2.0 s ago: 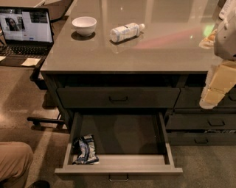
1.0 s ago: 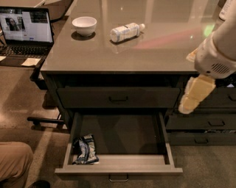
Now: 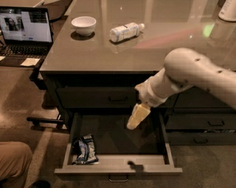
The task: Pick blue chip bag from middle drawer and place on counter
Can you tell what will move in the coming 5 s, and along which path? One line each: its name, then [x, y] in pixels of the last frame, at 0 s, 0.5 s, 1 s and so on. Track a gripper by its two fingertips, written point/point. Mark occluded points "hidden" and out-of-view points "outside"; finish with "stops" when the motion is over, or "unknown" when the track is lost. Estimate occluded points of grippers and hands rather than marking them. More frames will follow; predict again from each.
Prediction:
robot gripper: [131, 127]/[136, 87] [115, 135]/[118, 98] [110, 138]/[112, 103] [107, 141]/[110, 107] [103, 146]/[105, 113] [97, 151]/[100, 120] [91, 158]/[95, 126] [85, 161]/[90, 130] [81, 162]/[86, 133] [81, 161]/[85, 136] [81, 158]/[84, 137]

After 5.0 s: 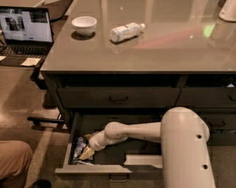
blue chip bag: [83, 150] [90, 148] [100, 143] [111, 134] [121, 123] [128, 114] [130, 110] [132, 95] [131, 76] [128, 52] [128, 38]
robot gripper: [81, 158]/[84, 137] [88, 156]/[91, 136] [98, 151]/[101, 131] [109, 142]/[111, 121] [120, 131]/[121, 110] [127, 123]/[127, 100] [129, 120]/[129, 97] [131, 106]/[131, 81] [129, 88]/[131, 61] [125, 65]/[131, 37] [124, 49]/[133, 24]

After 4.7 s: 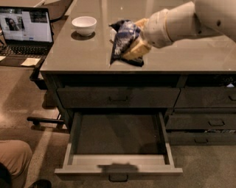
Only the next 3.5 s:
blue chip bag: [126, 44] [128, 35] [128, 32] [127, 38] [129, 40] [131, 37] [134, 36] [136, 37]
robot gripper: [124, 57]/[131, 29] [124, 46]/[134, 21] [124, 42]/[134, 19] [122, 46]/[134, 27] [124, 46]/[135, 30] [127, 42]/[137, 28] [129, 41]/[139, 28] [131, 41]/[141, 28]

